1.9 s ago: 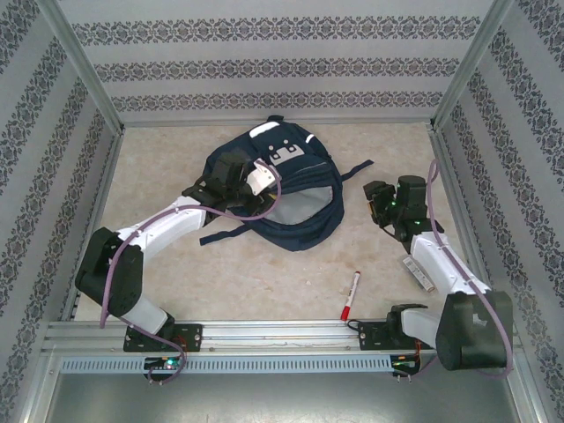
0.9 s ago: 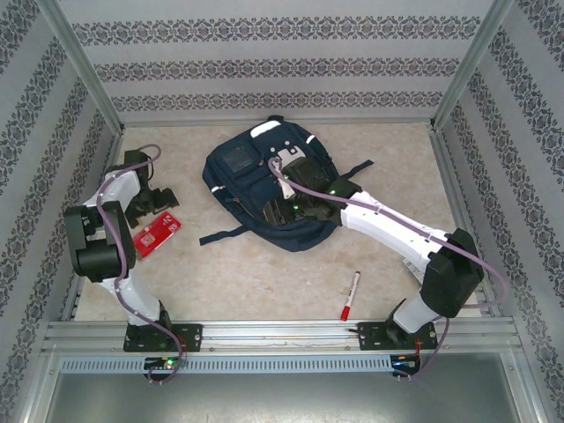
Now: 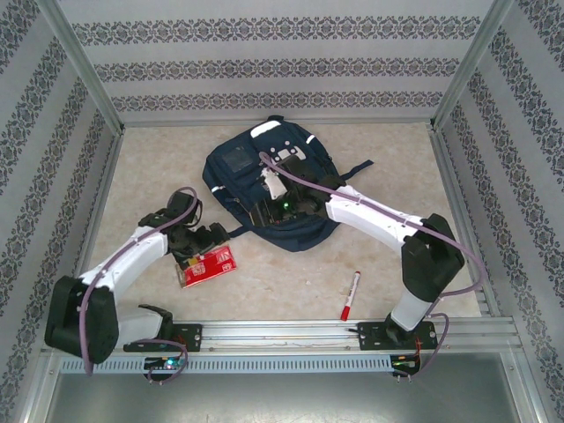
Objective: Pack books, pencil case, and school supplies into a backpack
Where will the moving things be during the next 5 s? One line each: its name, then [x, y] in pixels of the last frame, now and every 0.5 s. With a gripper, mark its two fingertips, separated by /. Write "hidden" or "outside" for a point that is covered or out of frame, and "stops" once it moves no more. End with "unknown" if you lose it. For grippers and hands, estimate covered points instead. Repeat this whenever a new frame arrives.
navy blue backpack: [276, 185] [276, 185] [276, 185] [276, 185] [276, 185] [276, 184] [277, 182] [277, 179] [286, 182] [293, 185] [293, 185]
red book: [206, 266] [206, 267] [206, 267] [206, 263] [253, 219] [342, 151] [353, 167] [364, 183] [346, 184] [322, 185] [309, 190]
left gripper: [227, 239]/[183, 268] [195, 265]/[172, 291] [195, 273]/[175, 294] [196, 261]/[170, 287] [222, 229]/[195, 256] [270, 203]/[262, 218] [282, 185]/[276, 196] [295, 168]/[291, 174] [304, 156]/[300, 162] [310, 149]/[308, 156] [309, 149]/[308, 156]
right gripper: [249, 209]/[256, 226] [223, 242]/[243, 250] [221, 251]/[236, 261] [222, 253]/[230, 261] [269, 216]/[272, 223] [351, 162]/[354, 168] [360, 179]/[363, 185] [369, 196]/[373, 201] [344, 193]/[347, 200] [311, 190]/[316, 199] [302, 195]/[308, 209]

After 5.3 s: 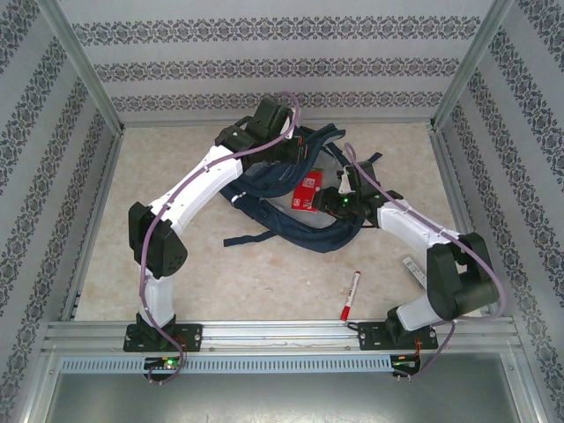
navy blue backpack: [293, 185] [293, 185] [293, 185] [293, 185] [293, 185] [292, 188] [291, 188] [288, 189] [271, 193] [261, 197] [261, 197]
red book: [308, 189] [297, 187] hidden [311, 177] [306, 176] hidden hidden hidden hidden hidden hidden
left gripper: [307, 147]/[305, 154] [307, 147]/[305, 154] [308, 150]/[306, 157] [306, 150]/[305, 157] [305, 150]/[303, 158] [316, 157]/[313, 171] [285, 163]/[278, 180] [268, 189]/[264, 198] [259, 213]/[257, 222] [252, 221]/[242, 238] [225, 219]/[196, 236]
right gripper: [315, 194]/[314, 207] [300, 193]/[298, 205] [290, 194]/[295, 206] [295, 192]/[303, 206] [298, 195]/[307, 210] [345, 203]/[354, 221] [338, 198]/[337, 212] [327, 200]/[326, 209] [314, 178]/[315, 187] [289, 182]/[289, 193] [252, 230]/[256, 246]

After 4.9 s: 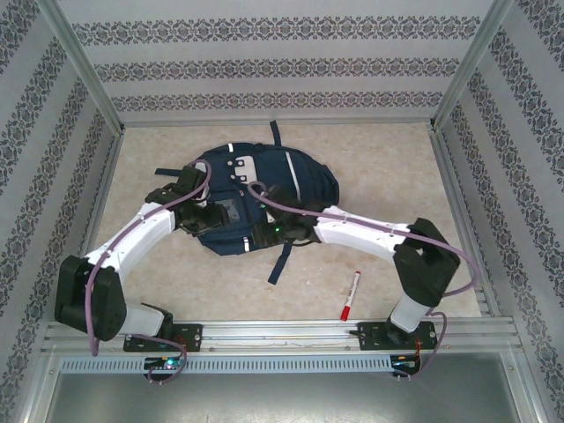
left gripper: [227, 219]/[196, 236] [220, 217]/[196, 235] [216, 221]/[197, 236] [212, 226]/[197, 237] [210, 227]/[197, 237] [210, 227]/[197, 237] [210, 227]/[197, 237] [207, 224]/[196, 232] [203, 184]/[189, 191] [229, 212]/[202, 231] [237, 228]/[212, 247]
right gripper: [252, 228]/[256, 247] [250, 238]/[258, 245] [251, 240]/[258, 246] [251, 242]/[257, 248] [254, 243]/[261, 248] [260, 243]/[266, 247] [263, 243]/[269, 247] [305, 226]/[311, 229] [277, 234]/[281, 241] [245, 238]/[249, 245] [251, 247]/[256, 255]

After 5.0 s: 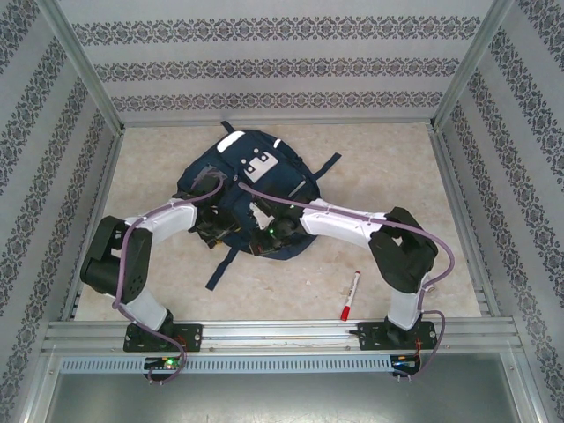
left gripper: [237, 228]/[212, 247] [238, 223]/[216, 240] [239, 218]/[221, 234] [240, 215]/[224, 230] [240, 216]/[224, 231] [240, 217]/[223, 232] [234, 214]/[218, 229] [228, 205]/[208, 226] [223, 209]/[201, 232] [227, 223]/[208, 242] [231, 238]/[215, 252]
right gripper: [251, 247]/[256, 255] [250, 238]/[259, 249] [249, 230]/[262, 244] [247, 225]/[264, 241] [247, 224]/[263, 240] [257, 229]/[267, 241] [289, 229]/[298, 239] [282, 228]/[285, 237] [252, 238]/[259, 246] [254, 242]/[262, 247] [256, 246]/[264, 249]

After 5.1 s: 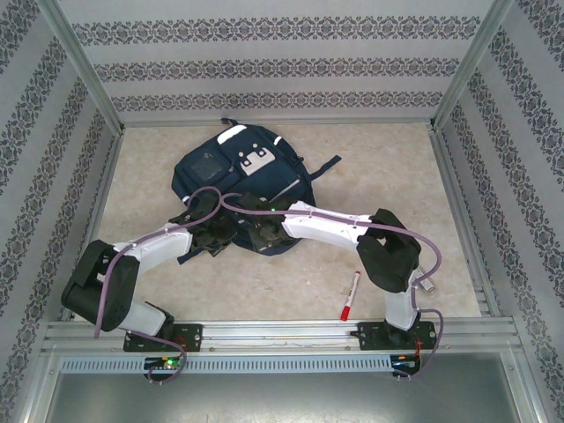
navy blue backpack: [247, 189] [241, 189] [236, 189] [236, 192] stops
left gripper: [232, 241]/[216, 254] [216, 230]/[199, 241] [201, 219]/[182, 229] [205, 222]/[182, 235] [210, 224]/[183, 240] [214, 226]/[183, 246] [215, 225]/[185, 246] [215, 224]/[186, 245] [217, 220]/[189, 241] [217, 219]/[189, 240] [222, 218]/[212, 232]
right gripper: [256, 247]/[264, 249] [272, 238]/[279, 243] [287, 229]/[293, 237] [270, 233]/[276, 241] [253, 237]/[259, 244] [236, 241]/[242, 248] [249, 242]/[256, 247] [257, 241]/[266, 247] [244, 236]/[260, 250] [237, 236]/[255, 252] [236, 235]/[254, 249]

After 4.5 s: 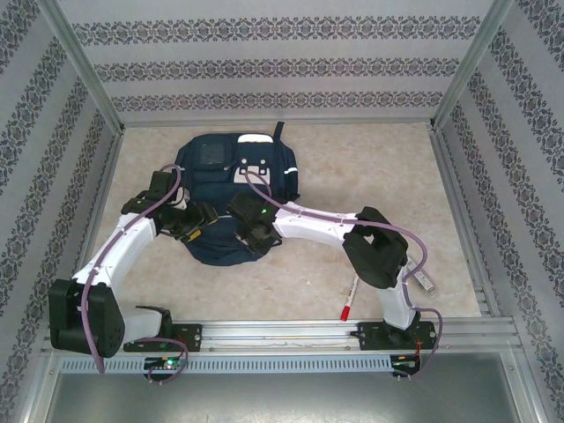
navy blue backpack: [234, 197] [234, 195] [234, 194] [234, 194] [234, 194] [238, 194] [241, 194] [241, 196] [238, 208] [237, 202] [241, 201]
left gripper: [217, 219]/[189, 240] [222, 218]/[212, 232] [225, 221]/[222, 231] [227, 227]/[221, 236] [231, 230]/[224, 238] [244, 219]/[237, 226] [256, 207]/[249, 213] [255, 213]/[249, 218] [241, 225]/[235, 231] [229, 229]/[223, 233] [234, 256]/[226, 261]
right gripper: [237, 236]/[255, 252] [236, 235]/[254, 249] [254, 229]/[269, 241] [284, 220]/[293, 230] [305, 213]/[309, 222] [289, 215]/[292, 229] [272, 218]/[275, 235] [287, 221]/[292, 234] [292, 217]/[301, 235] [279, 229]/[294, 249] [272, 231]/[290, 253]

